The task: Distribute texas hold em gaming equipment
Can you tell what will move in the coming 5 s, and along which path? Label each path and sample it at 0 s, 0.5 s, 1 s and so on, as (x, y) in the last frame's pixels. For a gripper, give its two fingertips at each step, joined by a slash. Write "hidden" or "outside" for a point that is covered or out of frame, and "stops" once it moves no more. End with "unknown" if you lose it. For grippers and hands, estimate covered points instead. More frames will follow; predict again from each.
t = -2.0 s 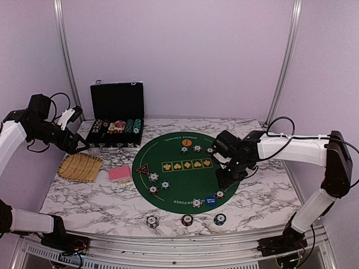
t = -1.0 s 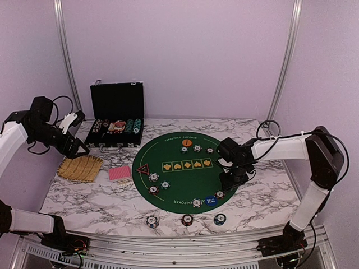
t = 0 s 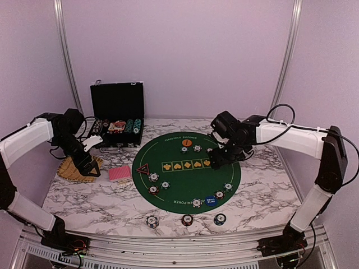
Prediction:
robot's left gripper: (91, 161)/(99, 175) (83, 130)/(96, 145) (73, 125)/(89, 139) (95, 156)/(104, 173) (107, 166)/(111, 183) (110, 166)/(113, 183) (110, 169)/(113, 186) stops
robot's right gripper: (211, 166)/(229, 160) (190, 153)/(212, 148) (178, 155)/(198, 153) (162, 154)/(183, 152) (160, 155)/(181, 154) (160, 159)/(180, 157) (160, 159)/(180, 157) (160, 159)/(179, 157) (159, 160)/(179, 158) (160, 161)/(179, 159) (159, 162)/(179, 161)

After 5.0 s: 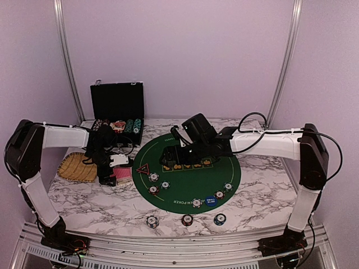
red-backed card deck: (119, 173) (120, 173) (121, 172) (122, 171) (122, 168) (127, 162) (131, 161) (133, 159) (135, 159) (136, 160) (137, 162)
red-backed playing card: (119, 173) (120, 172) (121, 171) (122, 170) (122, 167) (127, 161) (131, 159) (133, 158) (135, 158) (136, 160) (137, 162)
robot's left gripper: (113, 168)/(114, 186) (113, 169)/(115, 185) (113, 169)/(114, 181) (112, 169)/(114, 181) (112, 164)/(114, 177) (119, 157)/(121, 171) (123, 157)/(125, 171) (126, 157)/(127, 171) (128, 156)/(129, 170) (129, 154)/(131, 174) (134, 156)/(135, 178)
robot's right gripper: (159, 162)/(179, 161) (158, 163)/(178, 163) (156, 162)/(174, 163) (154, 163)/(171, 165) (151, 163)/(168, 167) (145, 163)/(159, 170) (140, 156)/(149, 166) (139, 157)/(145, 166) (138, 157)/(141, 164) (138, 159)/(138, 161) (137, 163)/(137, 165)

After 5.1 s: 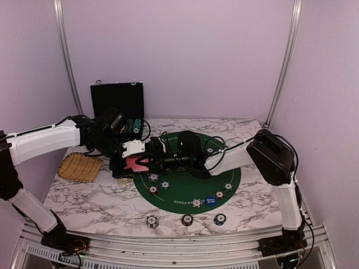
robot's right gripper: (136, 163)/(137, 165) (135, 165)/(136, 167) (135, 164)/(135, 167) (133, 162)/(134, 167) (133, 165)/(134, 167) (133, 164)/(134, 167) (133, 164)/(135, 171) (130, 163)/(134, 171) (130, 166)/(134, 174) (133, 166)/(136, 172) (137, 166)/(140, 171)

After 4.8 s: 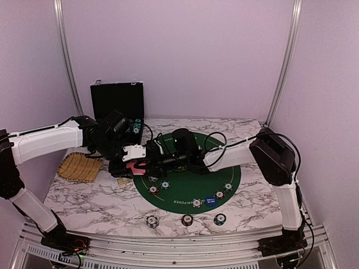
red-backed card deck: (136, 168) (135, 168) (134, 168) (133, 169) (129, 169) stops
red-backed playing card: (137, 167) (137, 168) (139, 168) (140, 168) (152, 160) (148, 146) (145, 155) stops
robot's left gripper: (133, 162)/(133, 177) (131, 163)/(131, 178) (130, 164)/(130, 178) (130, 164)/(130, 179) (126, 164)/(126, 178) stops
robot's right gripper: (135, 166)/(139, 172) (139, 167)/(142, 171) (143, 166)/(144, 168) (146, 165)/(146, 165) (159, 159)/(159, 159) (154, 145)/(154, 145) (151, 153)/(151, 153) (151, 154)/(151, 154) (152, 150)/(159, 157) (149, 155)/(159, 164) (132, 159)/(139, 170)

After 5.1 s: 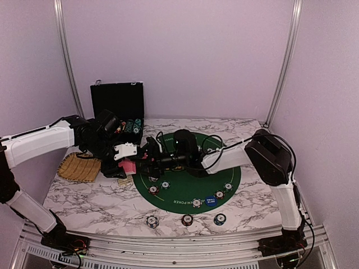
red-backed playing card: (127, 166) (128, 165) (129, 165) (129, 166) (131, 166) (132, 165) (134, 165) (141, 164) (161, 152) (189, 134) (200, 134)
robot's right gripper: (131, 160)/(137, 171) (125, 160)/(130, 172) (118, 164)/(123, 175) (123, 165)/(127, 173) (129, 164)/(132, 169) (134, 164)/(136, 167) (138, 165)/(138, 167) (144, 163)/(144, 163) (165, 149)/(165, 150) (199, 125)/(199, 125) (203, 136)/(203, 136)

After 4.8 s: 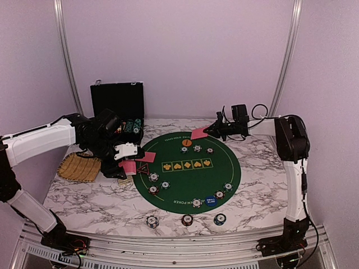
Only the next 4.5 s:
robot's right gripper: (204, 132)/(204, 132) (202, 136)/(202, 136) (202, 136)/(206, 141) (206, 132)/(217, 139) (172, 150)/(185, 157) (139, 165)/(150, 174) (129, 164)/(138, 175) (127, 162)/(134, 174) (120, 165)/(127, 177) (118, 167)/(124, 178)

